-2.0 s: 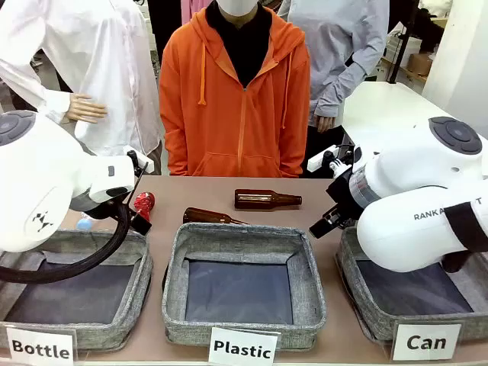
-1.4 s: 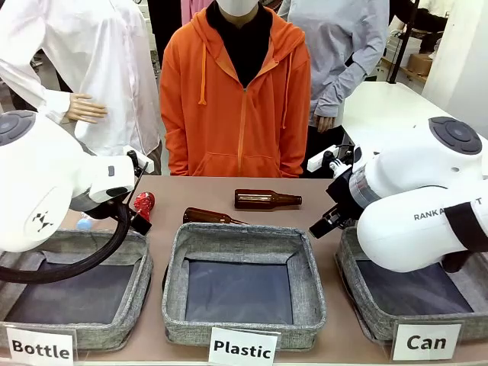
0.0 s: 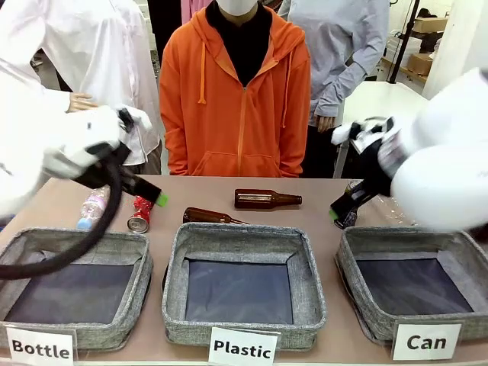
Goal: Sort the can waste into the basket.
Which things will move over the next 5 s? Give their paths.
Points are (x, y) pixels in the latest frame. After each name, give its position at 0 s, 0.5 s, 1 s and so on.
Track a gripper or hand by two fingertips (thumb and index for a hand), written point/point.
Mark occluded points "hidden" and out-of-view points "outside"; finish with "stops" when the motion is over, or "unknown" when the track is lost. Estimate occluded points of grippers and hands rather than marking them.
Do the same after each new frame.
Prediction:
brown glass bottle: (214, 219) (214, 219) (214, 219) (214, 219) (214, 219) (214, 219) (210, 215) (189, 193) (95, 248) (70, 280) (70, 284)
hand on the left: outside outside outside outside (197, 175)/(192, 181) (212, 183)/(211, 192) (204, 211)/(210, 218) (178, 185)/(168, 200) (106, 232)/(74, 246) (76, 262)/(57, 276) (178, 179)/(173, 188)
robot's left gripper: (166, 207)/(139, 192) (69, 163)/(63, 172) outside outside outside (61, 154)/(46, 178) (125, 172)/(101, 188) outside outside outside outside
robot's right gripper: (356, 202)/(328, 218) (411, 184)/(394, 177) outside outside outside stops

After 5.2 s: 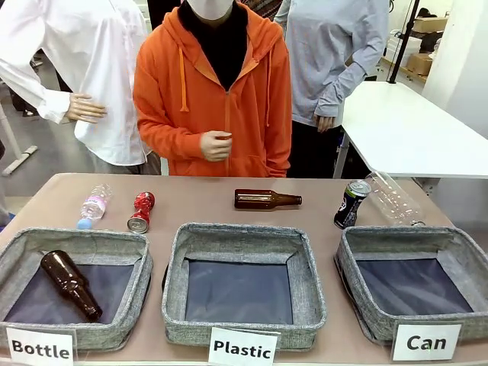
crushed red can: (141, 213) (141, 213) (141, 213) (141, 213) (141, 213) (142, 213) (139, 210) (128, 185) (92, 165) hidden hidden
hand on the left: (231, 135)/(231, 142) (234, 132)/(235, 140) (238, 130)/(239, 138) (241, 127)/(243, 136) (250, 129)/(253, 136) (255, 129)/(258, 135) (258, 129)/(263, 140) (253, 140)/(259, 156) (221, 148)/(220, 161) (166, 161)/(157, 169) (122, 190)/(101, 190)
robot's left gripper: outside outside (53, 141)/(37, 164) (128, 188)/(100, 191) (149, 208)/(119, 207) (156, 214)/(129, 212) (152, 214)/(133, 213) (138, 190)/(130, 190) (100, 161)/(93, 163) outside outside

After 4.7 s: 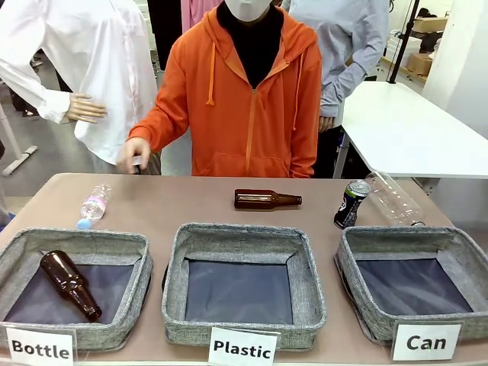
small plastic bottle with blue cap: (95, 207) (93, 207) (153, 178) (198, 243) (234, 293) (236, 285) stops
crushed red can: hidden hidden (0, 192) (0, 190) (0, 188) (0, 183) (80, 187) (258, 220) (397, 249) (400, 246) (405, 235)
hand on the left: (143, 168)/(130, 172) (109, 204)/(82, 202) (165, 179)/(142, 191) (206, 236)/(197, 252) (239, 275)/(240, 294) (227, 174)/(228, 183) (226, 137)/(226, 143) (220, 146)/(218, 152) outside outside (242, 133)/(246, 142)
robot's left gripper: outside outside outside (74, 210)/(78, 203) outside outside (52, 182)/(57, 180) (255, 171)/(252, 168) (389, 254)/(382, 247) (399, 251)/(392, 244) (402, 238)/(396, 229)

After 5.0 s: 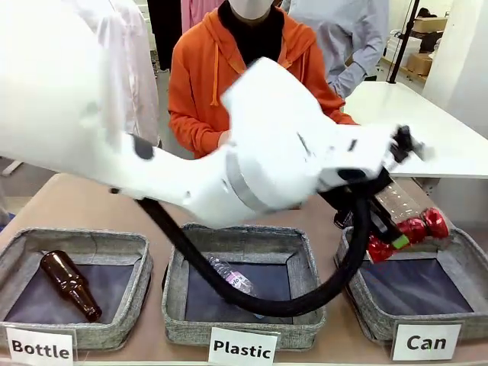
small plastic bottle with blue cap: (235, 285) (235, 285) (235, 285) (235, 285) (236, 284) (241, 278) (246, 271) (250, 266) stops
large clear plastic bottle: (394, 201) (394, 201) (341, 178) (287, 155) (245, 148) (243, 199) (242, 251) (241, 292) stops
crushed red can: (405, 235) (411, 242) (416, 263) (421, 285) (425, 303) stops
hand on the left: (242, 133)/(246, 142) (247, 136)/(252, 145) (244, 143)/(252, 152) (242, 149)/(252, 158) (238, 160)/(249, 171) (231, 191)/(233, 205) (224, 221)/(218, 239) (219, 232)/(207, 252) (221, 165)/(214, 176) (222, 126)/(220, 131) (230, 133)/(228, 138)
hand on the right: outside outside outside outside (259, 146)/(251, 160) (259, 148)/(254, 162) (259, 151)/(256, 163) (256, 153)/(254, 164) (237, 154)/(235, 164) (226, 154)/(224, 164) (232, 154)/(230, 164)
robot's left gripper: (402, 238)/(396, 229) (411, 253)/(401, 236) (432, 257)/(411, 228) (423, 247)/(394, 217) (374, 190)/(346, 174) (160, 140)/(151, 144) outside outside outside stops
robot's right gripper: outside outside outside outside outside outside outside/(482, 178) outside/(477, 175) outside/(477, 174) outside/(477, 174) (444, 190)/(429, 185)

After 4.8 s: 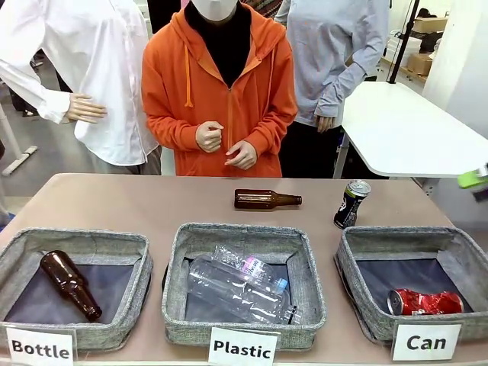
brown glass bottle: (266, 199) (266, 199) (255, 193) (238, 184) (199, 188) (103, 243) (104, 277) stops
dented black can: (352, 204) (352, 204) (352, 204) (352, 204) (352, 204) (352, 204) (351, 204) (350, 204) (350, 204) (350, 203) (364, 192)
hand on the left: (223, 127)/(221, 133) (240, 141)/(239, 146) (239, 154)/(235, 160) (225, 167)/(216, 174) (194, 186)/(177, 196) (113, 226)/(83, 247) (126, 238)/(99, 258) (174, 173)/(167, 184) (205, 162)/(203, 171) (229, 154)/(231, 161) (230, 151)/(234, 162)
hand on the right: (226, 154)/(225, 163) (240, 154)/(238, 165) (245, 155)/(244, 167) (246, 156)/(244, 168) (247, 156)/(245, 169) (246, 157)/(245, 170) (246, 158)/(245, 170) (238, 157)/(236, 170) (231, 155)/(228, 170) (225, 153)/(220, 169) (231, 150)/(225, 167)
robot's right gripper: (481, 203)/(465, 181) (410, 198)/(400, 206) (410, 201)/(400, 208) (404, 171)/(402, 183) (387, 192)/(390, 208) (370, 199)/(375, 214) (358, 201)/(362, 216) (348, 196)/(350, 210) (344, 196)/(345, 208) (336, 196)/(338, 206) (337, 195)/(339, 203)

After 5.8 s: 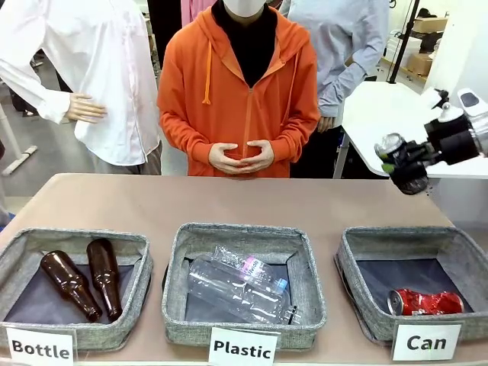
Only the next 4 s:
dented black can: (402, 164) (427, 210) (451, 257) (445, 259) (430, 275) (425, 266) stops
hand on the left: (237, 146)/(246, 164) (241, 143)/(252, 162) (245, 140)/(258, 159) stops
hand on the right: (247, 143)/(241, 161) (246, 143)/(238, 157) (244, 143)/(234, 154) stops
robot's right gripper: (371, 165)/(371, 175) (420, 264)/(436, 282) (437, 276)/(462, 295) (435, 272)/(456, 291) (429, 258)/(447, 282) (425, 249)/(419, 256) (371, 177)/(375, 156) (365, 143)/(386, 110) (360, 149)/(376, 116)

